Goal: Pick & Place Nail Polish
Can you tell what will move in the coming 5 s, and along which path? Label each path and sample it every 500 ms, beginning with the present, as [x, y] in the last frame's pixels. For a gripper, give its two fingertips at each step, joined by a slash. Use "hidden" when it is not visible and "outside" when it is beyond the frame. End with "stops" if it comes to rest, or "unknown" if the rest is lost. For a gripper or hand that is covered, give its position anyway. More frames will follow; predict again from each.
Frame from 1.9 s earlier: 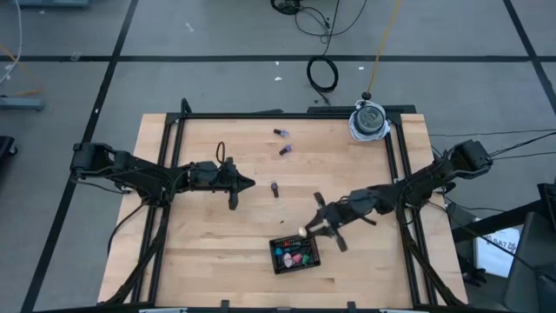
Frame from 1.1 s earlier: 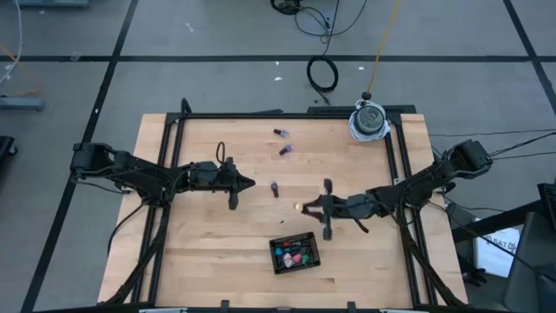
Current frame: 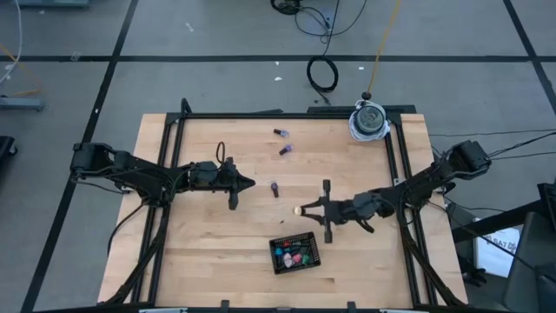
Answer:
cream nail polish bottle: [298, 210] [299, 213] [300, 215] [305, 223] [308, 229] [304, 217] [305, 218] [310, 241] [306, 247] [298, 253] [293, 254]
robot's right gripper: [297, 210]/[297, 207] [304, 236]/[302, 233] [301, 219]/[300, 216] [300, 206]/[300, 203] [310, 233]/[308, 231] [300, 207]/[300, 204] [303, 216]/[303, 214] [312, 249]/[311, 246] [309, 252]/[308, 249] [306, 256]/[304, 249] [296, 240]/[295, 226]

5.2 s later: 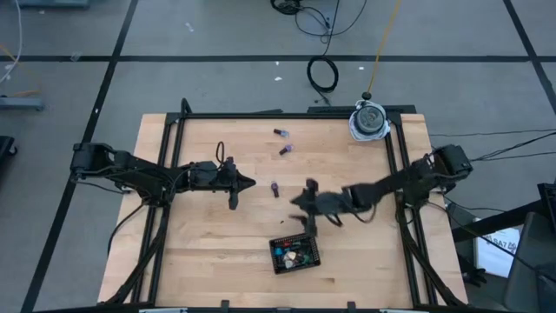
mauve nail polish bottle: [286, 150] [286, 150] [286, 150] [286, 150] [286, 150] [288, 151] [287, 151] [285, 151] [283, 151] [281, 154] [277, 162]
robot's right gripper: [289, 216]/[290, 203] [293, 157]/[296, 147] [292, 150]/[295, 139] [286, 154]/[288, 145] [286, 153]/[287, 144] [290, 158]/[291, 149] [285, 158]/[288, 150] [284, 157]/[288, 148] [288, 155]/[289, 151] [288, 153]/[289, 150] [281, 151]/[281, 148]

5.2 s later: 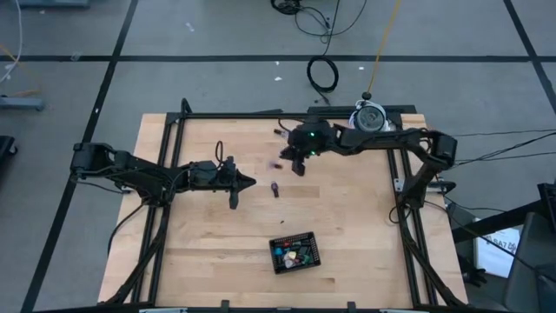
mauve nail polish bottle: [275, 165] [293, 187] [292, 187] [290, 187] [289, 187] [287, 188] [286, 190] [285, 192] [286, 193] [289, 192] [292, 191]
purple nail polish bottle: [275, 189] [222, 217] [218, 219] [215, 221] stops
robot's right gripper: [280, 157]/[280, 155] [291, 182]/[291, 182] [290, 179]/[292, 170] [296, 183]/[296, 175] [297, 183]/[295, 174] [293, 189]/[289, 179] [294, 192]/[292, 183] [290, 197]/[289, 188] [290, 201]/[288, 194] [294, 196]/[292, 189] [296, 195]/[295, 187]

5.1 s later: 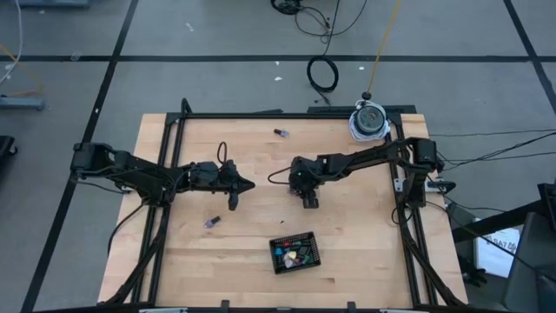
mauve nail polish bottle: [293, 191] [292, 192] [290, 192] [292, 223] [297, 258] [303, 269] [298, 263] [292, 243] [296, 219] [301, 203] [301, 203]
robot's right gripper: [297, 195]/[296, 187] [299, 194]/[298, 190] [293, 195]/[292, 192] [279, 216]/[278, 213] [307, 264]/[304, 261] [315, 277]/[312, 274] [299, 265]/[297, 262] [295, 247]/[294, 244] [300, 215]/[300, 212] [305, 203]/[306, 200] [305, 202]/[306, 200]

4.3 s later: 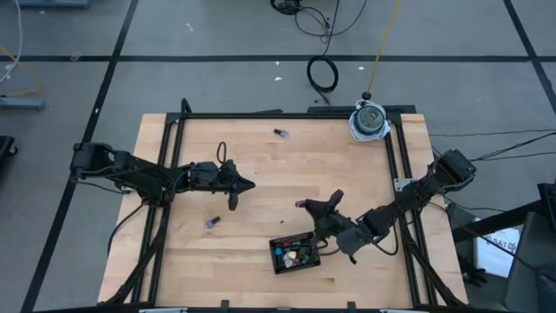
mauve nail polish bottle: [301, 203] [301, 203] [301, 203] [297, 218] [290, 241] [297, 246] [297, 247] [299, 252] stops
robot's right gripper: [304, 204]/[305, 201] [305, 203]/[306, 200] [305, 203]/[306, 200] [305, 203]/[306, 200] [292, 237]/[292, 234] [302, 247]/[302, 244] [304, 251]/[303, 245] [303, 246]/[300, 235] [301, 234]/[297, 223] [306, 215]/[303, 206] [325, 196]/[323, 187]

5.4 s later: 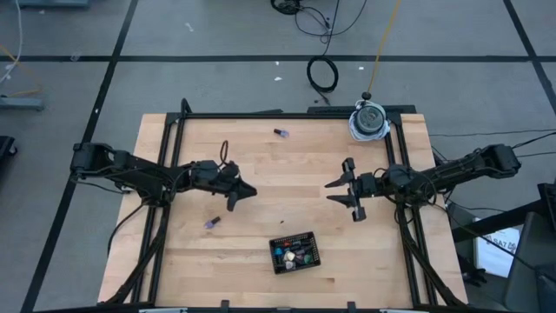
purple nail polish bottle: [213, 223] [213, 223] [213, 223] hidden hidden hidden hidden hidden hidden hidden [254, 247]
robot's left gripper: [257, 191]/[258, 193] [257, 193]/[257, 199] [237, 213]/[239, 223] [217, 210]/[221, 220] [214, 215]/[218, 224] [212, 216]/[216, 225] [214, 221]/[215, 223] [230, 215]/[231, 217] [239, 215]/[239, 217] [245, 220]/[246, 222] [259, 254]/[258, 256]

